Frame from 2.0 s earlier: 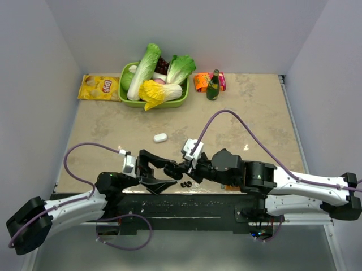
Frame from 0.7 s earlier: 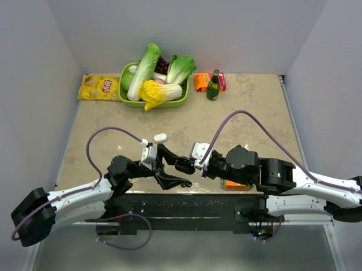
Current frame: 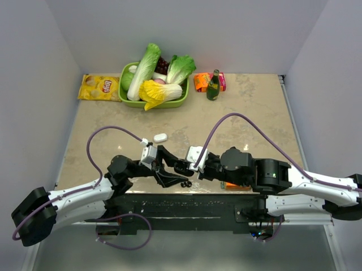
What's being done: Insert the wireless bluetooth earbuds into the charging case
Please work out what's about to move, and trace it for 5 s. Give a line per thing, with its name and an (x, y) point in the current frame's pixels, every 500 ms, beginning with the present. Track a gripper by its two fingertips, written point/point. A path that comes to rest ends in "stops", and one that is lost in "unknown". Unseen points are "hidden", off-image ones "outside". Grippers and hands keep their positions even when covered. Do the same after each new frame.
black charging case: (183, 168) (183, 167) (181, 165) (181, 165) (181, 165) (179, 165) (172, 163) stops
robot's left gripper: (189, 164)/(188, 178) (189, 163)/(188, 178) (189, 165)/(188, 172) (188, 161)/(188, 172) (189, 164)/(188, 170) (187, 166)/(187, 172) (174, 164)/(175, 169) stops
robot's right gripper: (187, 162)/(188, 161) (189, 161)/(189, 160) (189, 160)/(189, 159) (188, 160)/(189, 160) (189, 160)/(189, 159) (186, 164)/(194, 147) (198, 154)/(207, 149) (190, 179)/(196, 174) (190, 182)/(193, 180) (189, 187)/(189, 187) (190, 187)/(190, 187)

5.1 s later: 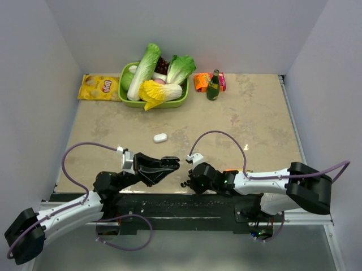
black earbud: (188, 183) (189, 181) (189, 181) (189, 181) (189, 181) hidden hidden hidden hidden (193, 171) (195, 161)
robot's right gripper: (190, 186)/(190, 186) (194, 180)/(195, 180) (191, 179)/(197, 175) (191, 179)/(197, 175) (189, 178)/(195, 174) (185, 177)/(191, 173) (185, 176)/(188, 174) (185, 177)/(186, 176) (185, 177)/(186, 176) (191, 167)/(192, 167) (194, 155)/(195, 155)

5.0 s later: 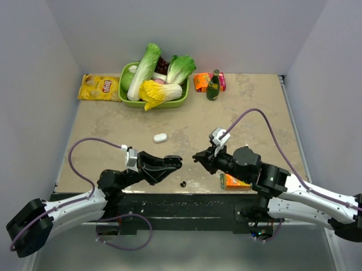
black charging case: (173, 161) (177, 171) (181, 181) (182, 180) (182, 178) (181, 178) (181, 177) (182, 176) (181, 173) (170, 165) (169, 164)
black earbud: (196, 160) (193, 166) (191, 173) hidden hidden hidden hidden hidden hidden hidden hidden
robot's left gripper: (175, 161)/(176, 167) (181, 171)/(181, 176) (183, 184)/(182, 189) (185, 182)/(184, 187) (185, 178)/(184, 184) (185, 178)/(184, 184) (185, 178)/(184, 184) (186, 176)/(184, 182) (183, 173)/(182, 179) (171, 164)/(171, 170) (172, 164)/(173, 170)
robot's right gripper: (194, 155)/(195, 154) (193, 165)/(193, 164) (189, 171)/(190, 170) (186, 179)/(186, 178) (185, 182)/(186, 181) (186, 179)/(186, 178) (184, 179)/(184, 178) (184, 180)/(187, 168) (201, 156)/(214, 146) (189, 174)/(195, 170) (187, 184)/(187, 184)

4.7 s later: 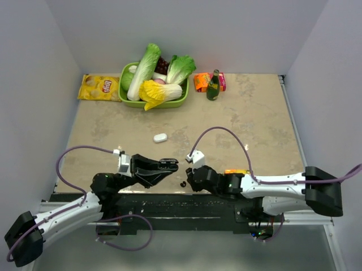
black earbud: (183, 185) (183, 184) (182, 183) (182, 183) (182, 183) (182, 183) (182, 183) (183, 179) (185, 176) stops
robot's right gripper: (187, 180)/(191, 177) (186, 185)/(186, 185) (186, 181)/(186, 181) (187, 179)/(187, 179) (183, 195)/(183, 195) (179, 189)/(179, 189) (181, 186)/(181, 186) (183, 183)/(183, 183) (188, 179)/(188, 179) (187, 175)/(193, 172) (187, 174)/(193, 171)

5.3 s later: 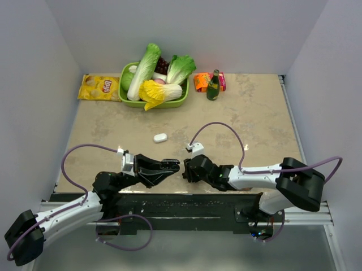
black charging case: (171, 165) (171, 165) (171, 165) (171, 165) (172, 165) (174, 165) (178, 173) (179, 177) stops
black earbud: (185, 176) (184, 176) (183, 176) (182, 176) (188, 165) (198, 149) (187, 164) hidden hidden hidden hidden
robot's left gripper: (173, 165)/(174, 170) (173, 165)/(174, 170) (173, 165)/(174, 170) (173, 165)/(174, 170) (173, 165)/(174, 170) (175, 165)/(176, 171) (180, 175)/(180, 181) (182, 177)/(181, 183) stops
robot's right gripper: (185, 173)/(191, 170) (183, 173)/(189, 170) (182, 173)/(187, 171) (180, 174)/(183, 173) (182, 174)/(182, 174) (197, 145)/(198, 145) (184, 165)/(184, 165) (177, 183)/(177, 183) (175, 175)/(175, 175) stops

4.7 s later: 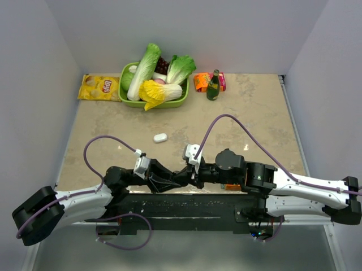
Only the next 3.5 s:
black charging case: (179, 178) (179, 178) (179, 178) (180, 157) (181, 143) stops
robot's left gripper: (182, 178)/(181, 184) (182, 178)/(182, 184) (182, 176)/(182, 182) (181, 166)/(182, 171) (180, 139)/(184, 139) (181, 142)/(187, 142) (159, 136)/(176, 135) (134, 146)/(151, 137)
robot's right gripper: (176, 176)/(176, 176) (174, 178)/(174, 176) (182, 166)/(188, 153) (186, 161)/(195, 153) (191, 166)/(202, 160) (193, 168)/(204, 162) (196, 167)/(208, 161) (195, 163)/(212, 155)

